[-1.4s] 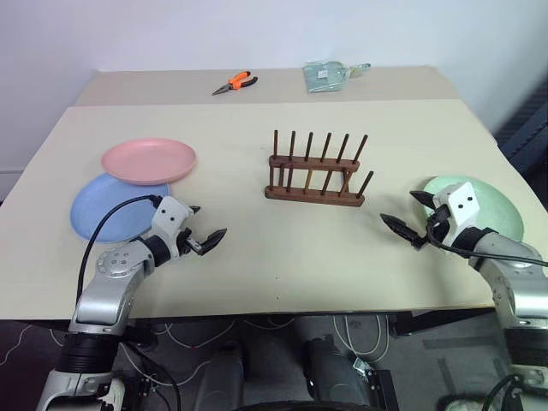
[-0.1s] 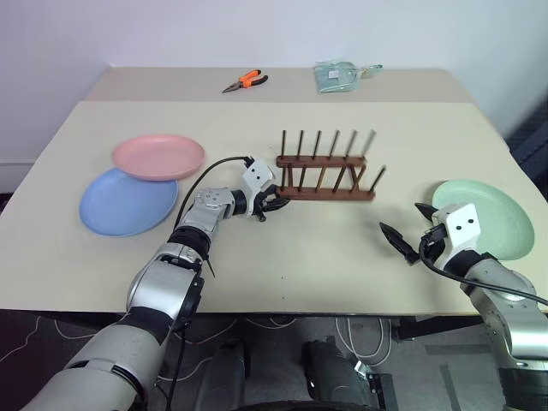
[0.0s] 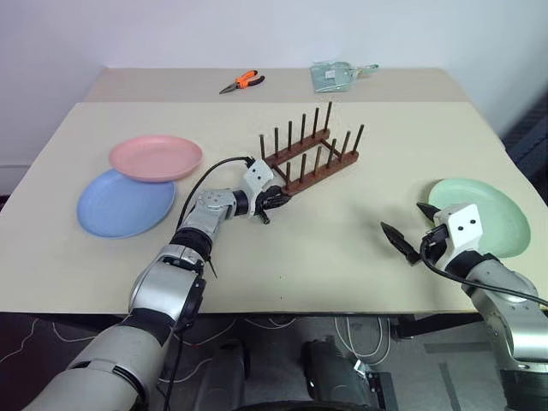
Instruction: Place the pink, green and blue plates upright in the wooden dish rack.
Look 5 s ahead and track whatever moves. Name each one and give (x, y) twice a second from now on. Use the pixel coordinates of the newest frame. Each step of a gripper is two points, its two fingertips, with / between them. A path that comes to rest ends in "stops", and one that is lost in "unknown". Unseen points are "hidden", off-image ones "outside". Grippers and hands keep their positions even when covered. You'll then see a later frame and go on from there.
wooden dish rack: (310, 155) (318, 171) (325, 187) (330, 193) (327, 175) stops
pink plate: (158, 159) (158, 159) (158, 159) (158, 159) (158, 159) (158, 159) (158, 157) (204, 107) (287, 90) (335, 90) (380, 85)
left gripper: (283, 188)/(292, 197) (285, 204)/(293, 212) (288, 219)/(293, 227) (289, 221)/(294, 227) (256, 193)/(262, 198) (134, 159)/(151, 163) (137, 169)/(144, 165) (167, 125)/(172, 122) (237, 99)/(241, 97) (230, 72)/(247, 63) (185, 102)/(213, 110)
right gripper: (380, 222)/(416, 203) (377, 228)/(401, 215) (373, 234)/(387, 226) (365, 226)/(369, 223) (358, 209)/(366, 203) (339, 216)/(357, 198) (335, 215)/(356, 194) (338, 187)/(367, 152) (329, 156)/(339, 139) (332, 146)/(331, 139) (368, 133)/(374, 128)

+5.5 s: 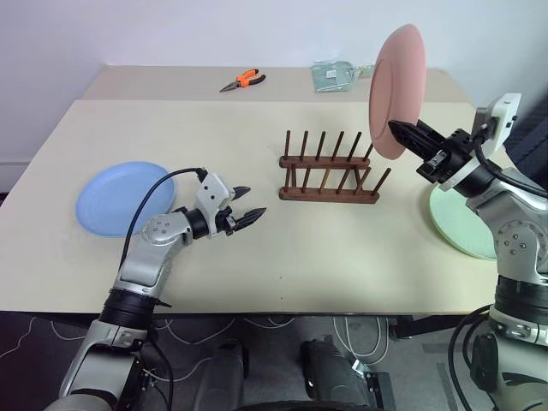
pink plate: (397, 92) (392, 118) (387, 145) (381, 143) stops
green plate: (477, 218) (477, 218) (477, 218) (475, 215) (500, 176) (404, 34) (350, 96) (345, 125) (341, 139) (338, 138) (345, 140)
left gripper: (251, 188)/(267, 208) (241, 185)/(261, 207) (230, 182)/(255, 205) (289, 189)/(309, 226) (284, 192)/(302, 228) (249, 174)/(273, 201) (256, 179)/(279, 208) (257, 180)/(281, 209) (224, 178)/(250, 200) (96, 184)/(123, 178) (96, 218)/(96, 211)
right gripper: (389, 122)/(400, 119) (403, 135)/(421, 125) (418, 148)/(443, 131) (430, 237)/(450, 223) (459, 190)/(471, 183) (412, 10)/(430, 12) (348, 86)/(357, 87) (344, 102)/(355, 103) (331, 118)/(353, 103) (283, 204)/(297, 151) (265, 225)/(278, 177)

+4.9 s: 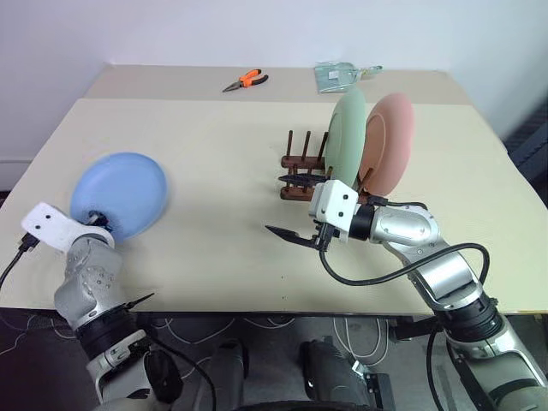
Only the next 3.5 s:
blue plate: (119, 197) (140, 191) (238, 108) (252, 92) (265, 76) (283, 83) (290, 119) (293, 140)
left gripper: (98, 219)/(95, 212) (92, 213)/(102, 208) (181, 99)/(187, 96) (181, 123)/(194, 127) (181, 147)/(200, 157) (215, 175)/(236, 191) (224, 180)/(245, 196) (230, 183)/(251, 201)
right gripper: (265, 226)/(277, 178) (267, 222)/(281, 175) (251, 186)/(260, 139) (255, 152)/(265, 122) (258, 117)/(269, 105) (270, 87)/(281, 88) (277, 92)/(294, 94) (281, 92)/(307, 90)

